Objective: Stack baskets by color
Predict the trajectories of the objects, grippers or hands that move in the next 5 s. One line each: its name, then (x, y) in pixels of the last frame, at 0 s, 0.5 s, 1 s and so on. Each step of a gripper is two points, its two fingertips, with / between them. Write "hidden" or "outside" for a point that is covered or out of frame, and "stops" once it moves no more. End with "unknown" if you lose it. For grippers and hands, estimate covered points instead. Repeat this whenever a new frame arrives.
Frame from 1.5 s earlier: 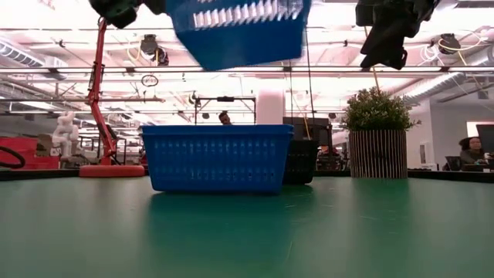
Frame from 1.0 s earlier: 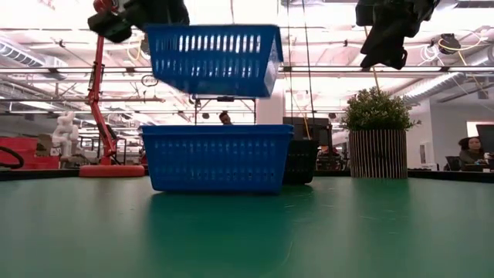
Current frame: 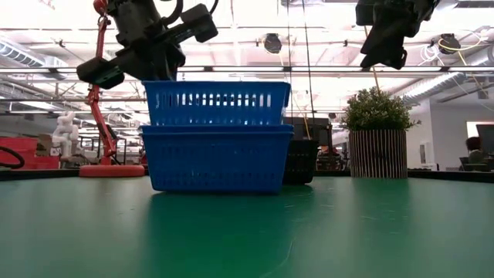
blue plastic basket: (218, 112) (216, 127) (215, 142) (212, 148) stops
left gripper: (167, 102)/(171, 101) (169, 114)/(173, 113) (171, 125)/(175, 124) (166, 100)/(189, 88) (163, 48)/(171, 33) outside outside (158, 36)/(160, 32) (155, 44)/(156, 41) stops
right gripper: (360, 66)/(364, 68) (360, 66)/(364, 68) (360, 66)/(364, 68) (354, 59)/(357, 61) (333, 34)/(336, 37) outside outside (347, 32)/(349, 36) (359, 39)/(361, 42) (376, 35)/(378, 39) (385, 38)/(386, 41)

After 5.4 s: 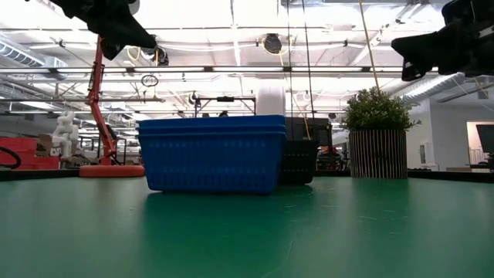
left gripper: (155, 46)/(157, 43) (154, 44)/(155, 41) (134, 52)/(135, 49) (121, 56)/(122, 53) (111, 45)/(113, 42) (107, 55)/(109, 52) stops
right gripper: (391, 42)/(392, 46) (386, 63)/(387, 66) stops

